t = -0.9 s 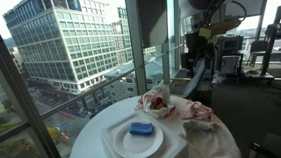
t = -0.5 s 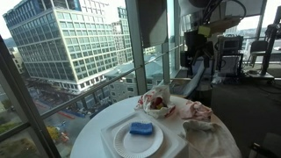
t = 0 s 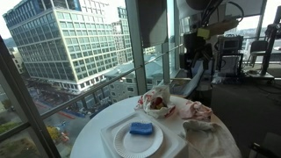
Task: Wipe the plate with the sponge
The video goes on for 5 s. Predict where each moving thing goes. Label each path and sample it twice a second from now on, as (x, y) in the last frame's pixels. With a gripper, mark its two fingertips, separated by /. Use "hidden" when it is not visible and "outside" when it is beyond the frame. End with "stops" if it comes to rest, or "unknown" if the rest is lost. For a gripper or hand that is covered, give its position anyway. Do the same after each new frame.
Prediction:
blue sponge: (141, 129) (141, 129) (141, 129) (141, 129) (141, 129) (141, 129) (141, 129) (141, 129) (141, 129) (145, 145) (142, 154)
gripper: (205, 69)/(191, 77) (183, 85)/(172, 95) (164, 102)/(157, 114) (157, 111)/(152, 125) (148, 117)/(143, 130) (146, 120)/(141, 134) (144, 126)/(140, 134) (142, 127)/(140, 131) (142, 129)/(141, 131) (146, 145)/(145, 148) (143, 153)/(143, 156)

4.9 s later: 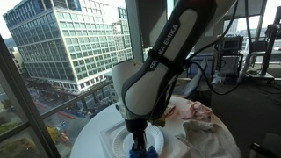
blue sponge: (144, 154) (130, 152) (136, 146) (142, 139) (149, 133) (147, 143) (136, 143) (131, 137) (139, 136) (150, 140) (149, 140)
gripper: (144, 153)/(143, 156) (131, 151)/(131, 154) (130, 133)/(130, 135) (146, 122)/(146, 124) (150, 132)/(150, 134) (147, 143)/(147, 145) (137, 144)/(136, 146) (131, 135)/(131, 137) (139, 136)/(139, 138) (150, 140)/(150, 142) (149, 140)/(149, 142)

